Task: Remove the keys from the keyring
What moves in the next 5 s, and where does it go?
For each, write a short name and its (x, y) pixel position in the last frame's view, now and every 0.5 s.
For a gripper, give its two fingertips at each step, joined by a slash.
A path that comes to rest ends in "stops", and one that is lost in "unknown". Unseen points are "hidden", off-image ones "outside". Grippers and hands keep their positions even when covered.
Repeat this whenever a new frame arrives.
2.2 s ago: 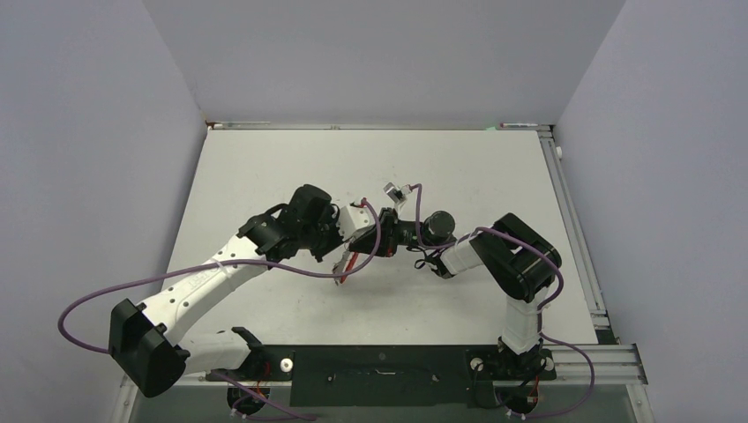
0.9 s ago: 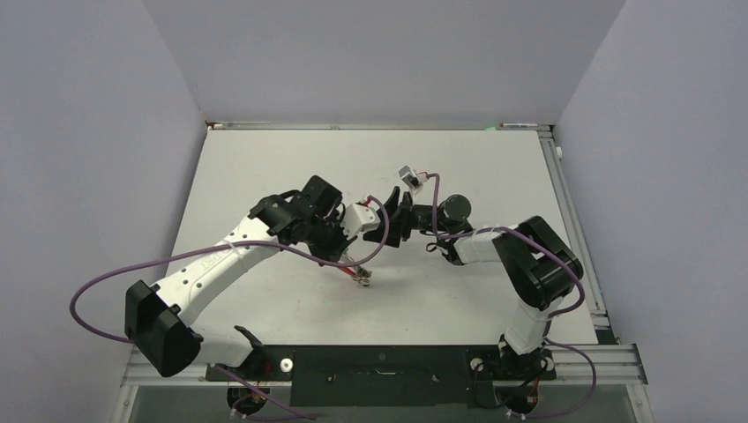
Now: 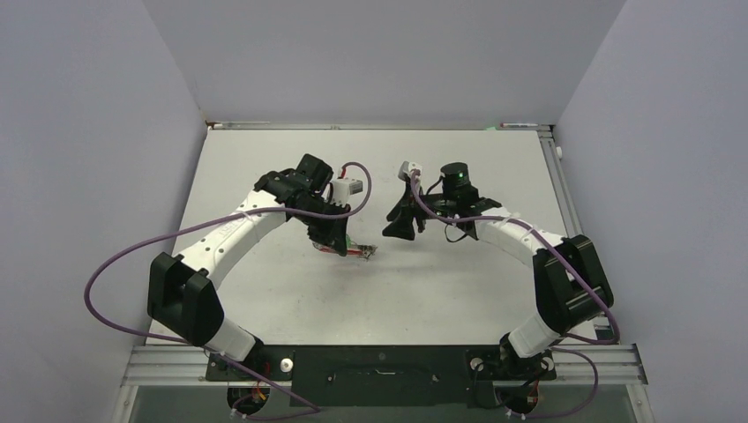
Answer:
metal keyring plate with red handle: (342, 249) (342, 242) (351, 258) (356, 259) (354, 250) (354, 245) (357, 246) (358, 250) (357, 255) (355, 257) (352, 262)
robot's right gripper: (382, 233)/(386, 219) (364, 240)/(366, 224) (356, 246)/(356, 232) (352, 247)/(352, 236) (354, 242)/(354, 239) (355, 234)/(355, 231) (354, 233)/(354, 231) (360, 235)/(360, 232) (364, 242)/(364, 238) (364, 249)/(365, 240) (358, 245)/(360, 235)

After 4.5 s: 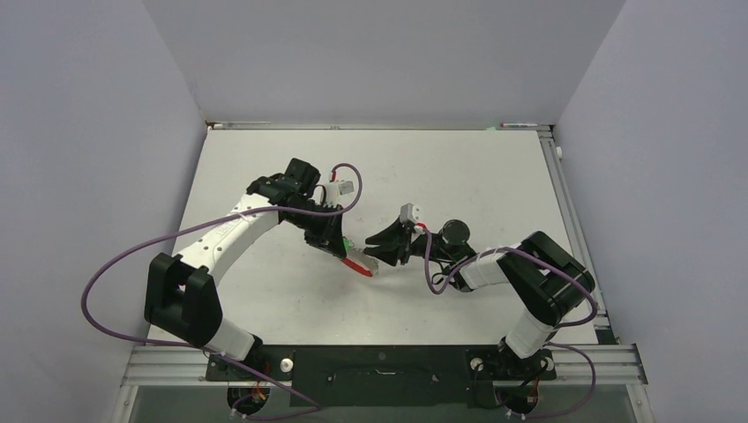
metal keyring plate with red handle: (355, 257) (352, 263) (345, 258) (348, 253) (341, 250) (353, 243) (354, 242) (358, 240) stops
key with green tag: (346, 243) (348, 245) (348, 245) (348, 245) (346, 244) (343, 236) (343, 236) (308, 219) hidden hidden hidden
key with black tag: hidden hidden (372, 262) (368, 265) (361, 255) (368, 251) (372, 249) (380, 249) stops
robot's left gripper: (345, 255)/(346, 256) (346, 257)/(347, 257) (347, 256)/(348, 257) (347, 257)/(349, 257) (346, 255)/(348, 256) (343, 247)/(345, 247) (345, 249)/(346, 249) (313, 230)/(314, 230) (259, 235)/(260, 235) (251, 245)/(258, 245) (253, 230)/(281, 229)
robot's right gripper: (364, 249)/(365, 240) (358, 245)/(359, 235) (352, 252)/(353, 242) (348, 250)/(349, 242) (348, 246)/(349, 243) (353, 234)/(353, 231) (354, 232)/(354, 229) (364, 235)/(365, 232) stops

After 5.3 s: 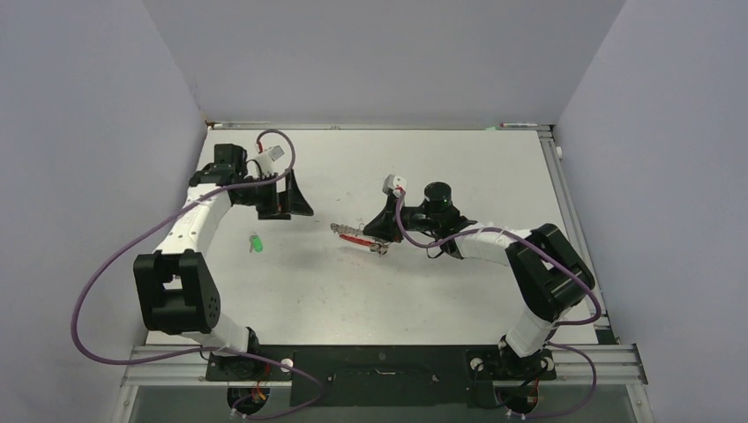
metal keyring plate with red handle: (358, 237) (355, 240) (351, 244) (345, 239) (342, 228) (343, 224) (347, 226) (355, 229) (365, 259) (368, 273) (368, 261)
key with black tag: (379, 249) (371, 254) (361, 260) (354, 263) (352, 262) (352, 256) (353, 254) (365, 254) (382, 283) (381, 300) (376, 287)
robot's left gripper: (291, 216)/(313, 212) (326, 241)/(338, 221) (331, 235)/(337, 223) (336, 232)/(337, 230) (331, 229)/(332, 228) (334, 221)/(335, 221) (335, 221)/(335, 220) (317, 215)/(328, 206) (290, 204)/(304, 193) (287, 208)/(301, 197) (286, 210)/(301, 200)
robot's right gripper: (364, 231)/(365, 228) (355, 234)/(356, 231) (346, 243)/(346, 241) (340, 251)/(341, 247) (355, 228)/(361, 210) (347, 229)/(356, 210) (347, 222)/(353, 209) (360, 219)/(364, 208) (367, 250)/(367, 238) (380, 295)/(379, 284) (373, 257)/(373, 246)

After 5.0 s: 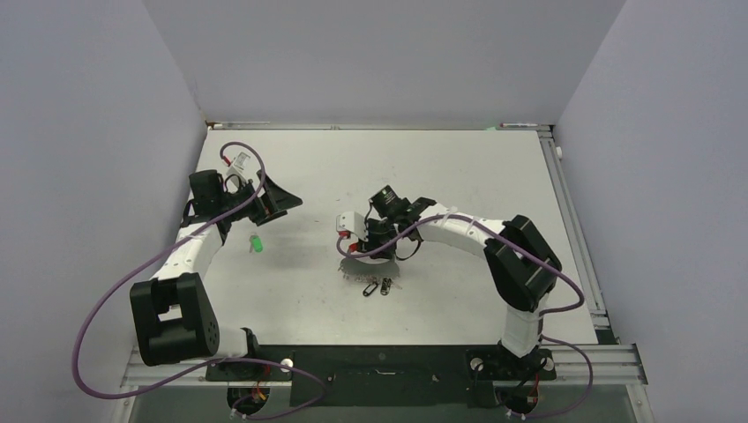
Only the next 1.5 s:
metal keyring plate with red handle: (368, 261) (371, 255) (370, 248) (368, 242)
key with black tag: (376, 286) (380, 282) (383, 276) (386, 271)
robot's left gripper: (286, 210)/(301, 199) (285, 213)/(301, 203) (277, 214)/(297, 205) (254, 192)/(284, 192)
robot's right gripper: (373, 257)/(372, 246) (375, 247)/(375, 237) (371, 240)/(372, 221) (397, 207)/(408, 180)

